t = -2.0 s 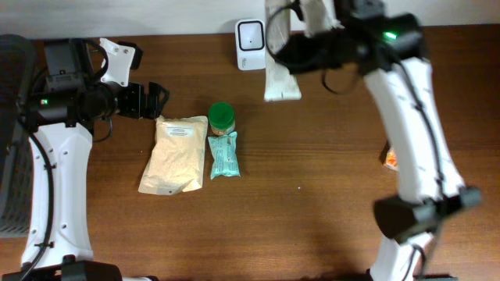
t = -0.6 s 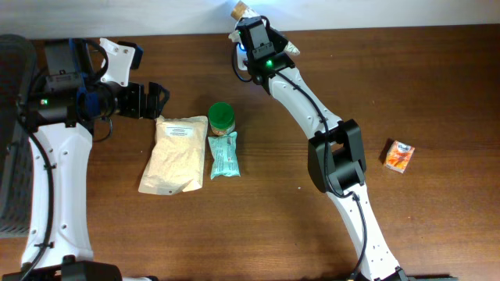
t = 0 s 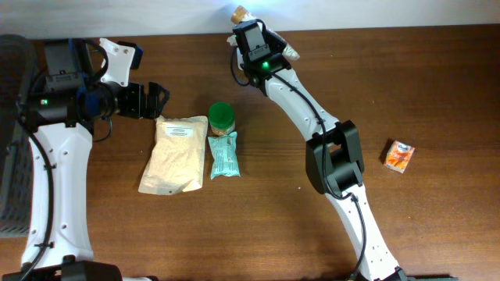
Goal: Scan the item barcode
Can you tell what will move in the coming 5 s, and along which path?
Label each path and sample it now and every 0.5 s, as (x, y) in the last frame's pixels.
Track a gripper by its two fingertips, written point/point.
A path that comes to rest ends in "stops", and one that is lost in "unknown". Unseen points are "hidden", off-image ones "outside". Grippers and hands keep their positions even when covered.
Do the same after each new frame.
white tube with gold cap: (266, 35) hidden (359, 119) (378, 145) (390, 152) stops
teal packet: (224, 155) (224, 155) (224, 155) (224, 155) (224, 155) (224, 155) (224, 156) (231, 163) (243, 171) (243, 171) (248, 165)
small orange packet: (398, 156) (398, 156) (398, 156) (398, 156) (408, 160) hidden (408, 160) stops
robot's right gripper: (273, 43)/(274, 43) (289, 45)/(289, 44) (358, 114)/(358, 114) (375, 146)/(379, 146) (335, 122)/(355, 127) (231, 134)/(257, 134) (226, 159)/(236, 159) (235, 166)/(235, 166) (261, 149)/(264, 148) (216, 180)/(228, 175) (234, 182)/(249, 181)

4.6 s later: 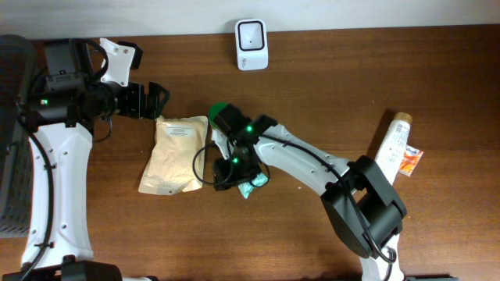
teal packet: (244, 172) (248, 163) (263, 159) (262, 161) (261, 162) (259, 163) (277, 134) (303, 106) (301, 56) hidden hidden
robot's right gripper: (217, 185)/(230, 181) (238, 179)/(252, 179) (262, 168)/(276, 166) (275, 140)/(291, 135) (275, 145)/(286, 144) (268, 154)/(269, 154) (268, 150)/(268, 150) (317, 103)/(317, 103) (305, 49)/(306, 49) (268, 12)/(268, 11) (258, 10)/(258, 10)

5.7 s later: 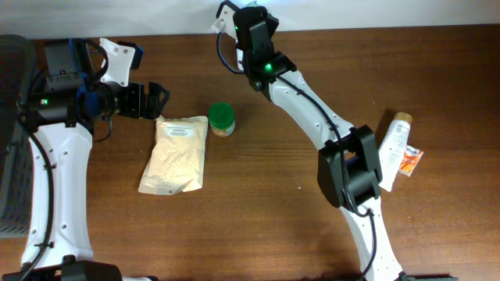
teal packet: (256, 14) (308, 57) (360, 100) (371, 126) (364, 133) (359, 132) stops
robot's right gripper: (258, 14)/(258, 14) (310, 37)/(310, 37) (378, 99)/(379, 99) (383, 136)/(384, 136) (382, 116)/(406, 128) (256, 81)/(291, 73) (211, 102)/(240, 88) (211, 113)/(237, 97) (209, 113)/(233, 95) (208, 117)/(232, 99) (211, 120)/(227, 108)

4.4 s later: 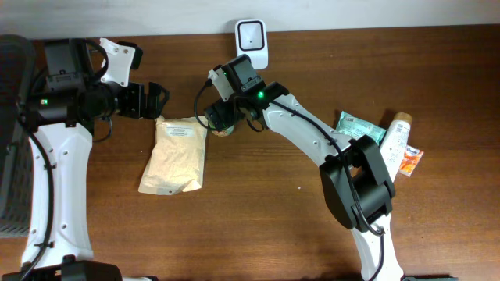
jar with green lid: (222, 119) (222, 119) (241, 133) (261, 147) (270, 152) (272, 151) (272, 151) (272, 151) (270, 151) (273, 146) (267, 144)
robot's right gripper: (209, 116)/(233, 98) (211, 121)/(228, 108) (224, 125)/(240, 112) (246, 145)/(263, 132) (260, 153)/(280, 141) (250, 136)/(285, 127) (257, 137)/(289, 138) (258, 139)/(288, 149) (261, 148)/(277, 150) (269, 150)/(279, 138) (270, 151)/(267, 133)

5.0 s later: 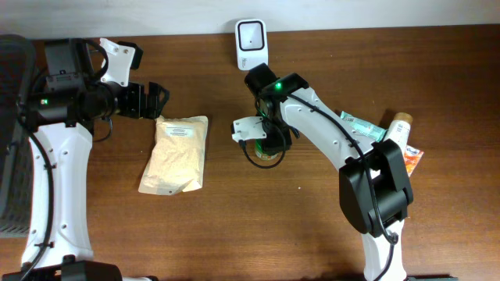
jar with green lid: (267, 144) (267, 144) (267, 144) (267, 144) (267, 144) (267, 144) (267, 144) (270, 141) (273, 112) (276, 87) (277, 73)
robot's right gripper: (270, 151)/(267, 133) (254, 139)/(274, 111) (247, 143)/(275, 128) (245, 147)/(277, 128) (253, 145)/(281, 122) (253, 146)/(275, 124) (258, 148)/(276, 132) (265, 147)/(277, 135) (264, 107)/(278, 102) (281, 71)/(286, 75) (280, 64)/(283, 71)

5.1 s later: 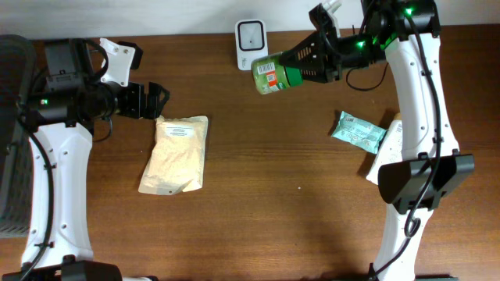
jar with green lid: (277, 73) hidden hidden hidden hidden hidden hidden hidden (316, 92) (369, 106) (391, 114)
robot's right gripper: (280, 65)/(284, 72) (259, 43)/(276, 38) (253, 32)/(262, 17) (255, 27)/(259, 10) (258, 21)/(261, 4) (257, 22)/(259, 5) (248, 32)/(252, 16) (265, 58)/(276, 41) (308, 90)/(324, 81) (363, 102)/(381, 103) (375, 105)/(408, 115)

